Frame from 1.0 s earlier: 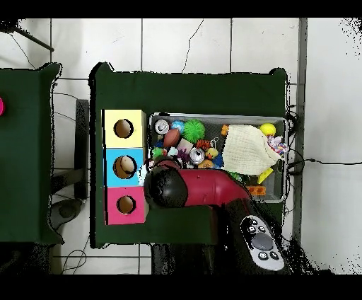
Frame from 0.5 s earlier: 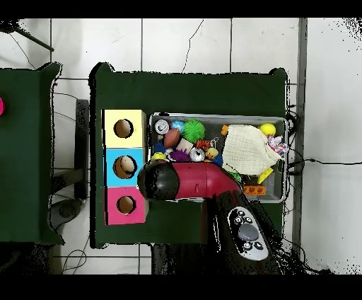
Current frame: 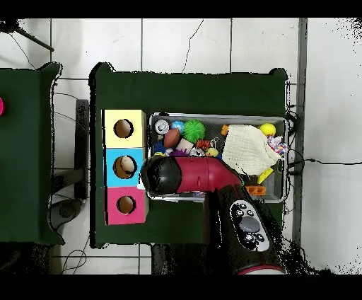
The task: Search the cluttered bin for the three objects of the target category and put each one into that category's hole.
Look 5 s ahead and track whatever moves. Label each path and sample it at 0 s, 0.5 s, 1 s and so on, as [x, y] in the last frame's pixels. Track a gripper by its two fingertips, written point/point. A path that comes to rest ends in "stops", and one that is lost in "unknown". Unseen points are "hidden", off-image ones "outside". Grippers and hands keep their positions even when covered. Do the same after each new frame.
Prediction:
light blue cloth: [167, 177] [169, 178] [169, 178] [169, 179] [169, 179] [169, 179] [169, 178] [171, 175] [172, 173] [173, 170] [165, 166]
gripper: [161, 164]/[161, 164] [165, 164]/[165, 164] [165, 166]/[165, 166] [164, 168]/[164, 168] [166, 168]/[166, 168] [166, 168]/[166, 168] [169, 167]/[169, 167] [177, 161]/[177, 161] [181, 156]/[181, 156] [184, 152]/[184, 152] [168, 153]/[168, 153]

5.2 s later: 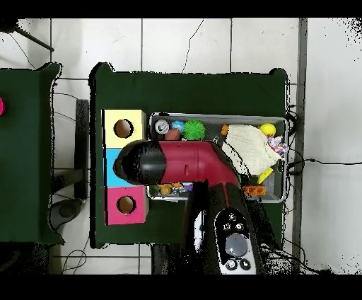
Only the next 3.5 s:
light blue cloth: [161, 164] [155, 160] [157, 153] [160, 116] [162, 92] [159, 88] [156, 95] [154, 106]
green and red plush toy: hidden hidden hidden [157, 74] [153, 75] [145, 76] [148, 79] [153, 91]
gripper: [157, 152]/[157, 152] [148, 149]/[148, 149] [156, 135]/[156, 135] [158, 89]/[158, 89] [158, 78]/[158, 78] [148, 80]/[148, 80] [151, 79]/[151, 79] [158, 100]/[158, 100]

